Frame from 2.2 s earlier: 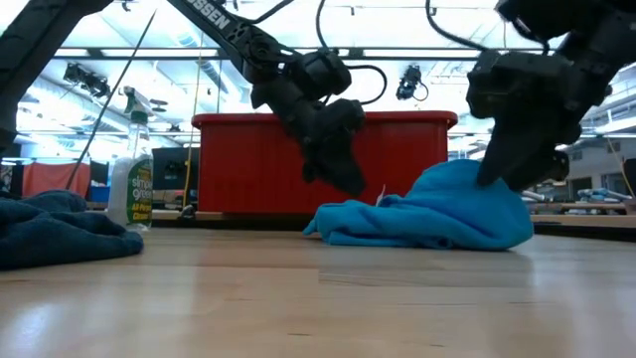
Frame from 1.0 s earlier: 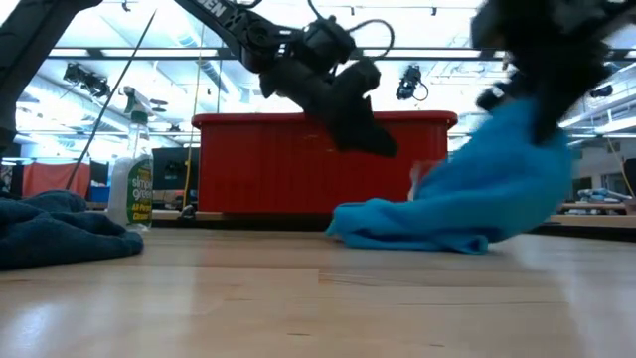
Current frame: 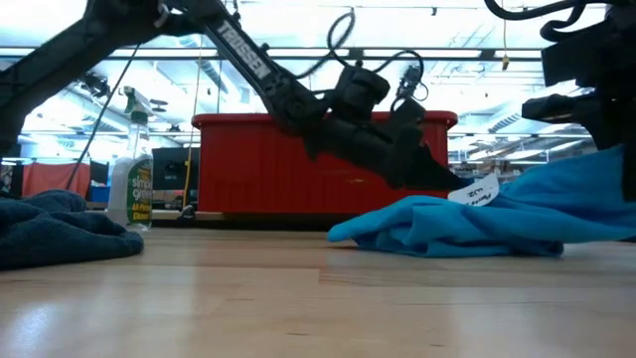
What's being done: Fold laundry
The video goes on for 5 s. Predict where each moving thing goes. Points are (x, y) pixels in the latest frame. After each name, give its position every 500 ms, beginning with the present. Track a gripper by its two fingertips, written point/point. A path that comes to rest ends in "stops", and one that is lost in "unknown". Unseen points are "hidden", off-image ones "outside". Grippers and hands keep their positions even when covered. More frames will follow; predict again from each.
turquoise shorts: (517, 213) (513, 213) (504, 210) (462, 183) (413, 131) (433, 191) (459, 223) (463, 228) (460, 228) (462, 230) (483, 234)
robot's left gripper: (465, 182)/(470, 179) (457, 211)/(460, 204) (463, 218)/(464, 215) (411, 100)/(411, 99) (348, 37)/(348, 37) (316, 152)/(316, 151) (301, 150)/(304, 125) (329, 190)/(343, 180) (320, 222)/(339, 202) (334, 172)/(351, 154) (329, 162)/(344, 145)
robot's right gripper: (633, 197)/(627, 196) (621, 196)/(616, 195) (617, 195)/(612, 195) (548, 153)/(548, 152) (480, 89)/(481, 89) (557, 172)/(556, 175) (582, 123)/(572, 159) (488, 252)/(498, 253) (476, 233)/(483, 227) (482, 194)/(486, 200) outside

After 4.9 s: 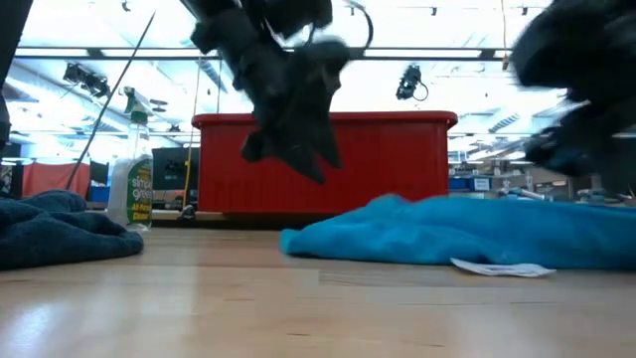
turquoise shorts: (482, 234) (487, 236) (487, 239) (487, 242) (485, 244) (482, 246) (482, 248) (482, 249) (486, 247) (479, 200) (502, 167)
robot's left gripper: (326, 176)/(342, 161) (330, 182)/(344, 168) (396, 198)/(413, 178) (430, 122)/(441, 71) (330, 245)/(349, 236) (397, 198)/(410, 169) (326, 189)/(306, 184) (348, 217)/(326, 222) (323, 270)/(316, 270) (308, 148)/(308, 148) (406, 86)/(406, 86)
robot's right gripper: outside/(618, 200) (534, 170)/(522, 175) (529, 217)/(518, 219) (546, 231)/(531, 233) (554, 245)/(547, 240) (521, 161)/(518, 170) outside outside/(627, 211) outside outside outside

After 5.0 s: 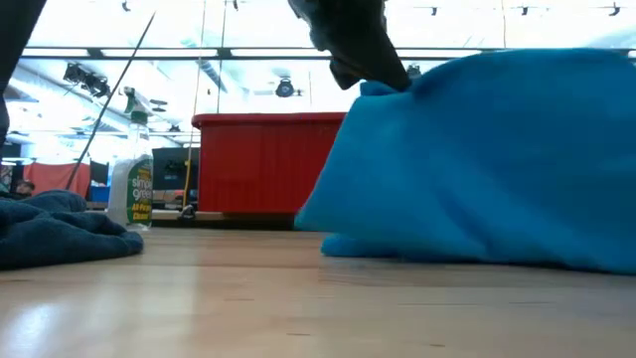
turquoise shorts: (502, 167) (497, 209) (512, 232) (512, 236) (512, 242) (472, 235) (473, 235) (482, 237) (482, 237) (482, 237) (458, 240)
robot's left gripper: (406, 86)/(406, 86) (418, 147)/(419, 146) (408, 162)/(415, 155) (440, 199)/(445, 194) (350, 248)/(350, 248) (340, 190)/(340, 190) (320, 193)/(319, 197) (355, 163)/(343, 155) (431, 156)/(416, 147) (455, 203)/(423, 214) (463, 254)/(460, 274)
robot's right gripper: outside outside outside (626, 222)/outside outside (526, 152)/(530, 164) (549, 139)/(529, 165) outside/(560, 182) outside/(561, 174) outside/(555, 196) outside/(559, 269)

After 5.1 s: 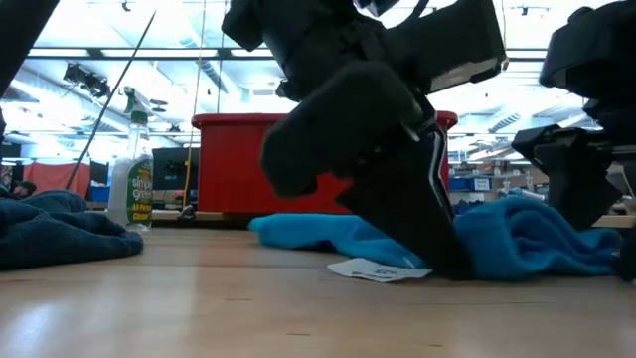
turquoise shorts: (452, 241) (427, 235) (412, 181) (397, 127) (386, 84) (387, 79) (393, 71) (426, 79) (422, 214) (401, 206) (394, 208)
robot's left gripper: (463, 264)/(463, 277) (469, 237)/(469, 239) (447, 17)/(447, 15) outside outside outside outside outside (371, 195)/(372, 194) (384, 148)/(383, 148) (374, 168)/(371, 169)
robot's right gripper: (622, 290)/(552, 267) (550, 258)/(547, 257) (515, 40)/(507, 55) outside/(508, 7) outside/(471, 27) outside outside outside (444, 195)/(445, 197) (447, 163)/(446, 164) (481, 190)/(472, 189)

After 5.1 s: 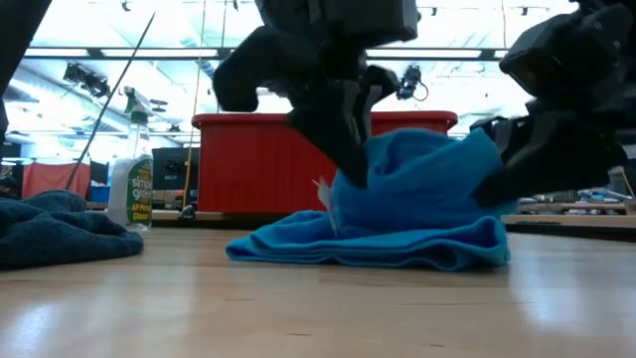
turquoise shorts: (393, 209) (388, 224) (388, 224) (382, 224) (378, 224) (383, 226) (355, 225) (355, 225) (349, 225) (323, 211) (252, 165)
robot's left gripper: (369, 179)/(365, 180) (317, 190)/(301, 189) (339, 147)/(353, 123) (353, 200)/(372, 173) (360, 236)/(377, 200) (369, 247)/(381, 226) (349, 178)/(362, 152) (280, 217)/(313, 171) (289, 251)/(332, 190) (310, 223)/(315, 214) (274, 85)/(276, 82)
robot's right gripper: (482, 200)/(471, 198) (503, 174)/(464, 192) (458, 151)/(479, 195) (500, 192)/(536, 234) (475, 213)/(510, 257) (445, 219)/(475, 265) (481, 205)/(513, 260) (463, 181)/(507, 258) (412, 182)/(456, 257) (379, 211)/(393, 237) (322, 108)/(325, 118)

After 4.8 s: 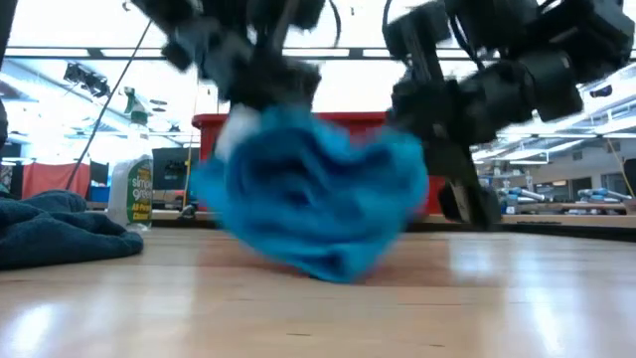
turquoise shorts: (310, 191) (164, 127) (71, 151) (19, 178) (25, 183) (32, 183) stops
robot's left gripper: (317, 133)/(319, 130) (136, 115)/(138, 112) outside outside outside (16, 119)/(19, 86) (65, 164)/(61, 125) (68, 163)/(52, 122) (133, 41)/outside (239, 48)/(246, 29) (267, 93)/(278, 84)
robot's right gripper: (359, 167)/(363, 176) (238, 81)/(241, 91) (92, 57)/(96, 70) (65, 173)/(77, 194) (76, 118)/(113, 180) (127, 127)/(163, 172) (178, 40)/(206, 83) outside/(249, 3) outside (282, 13)/(301, 32) (337, 92)/(350, 100)

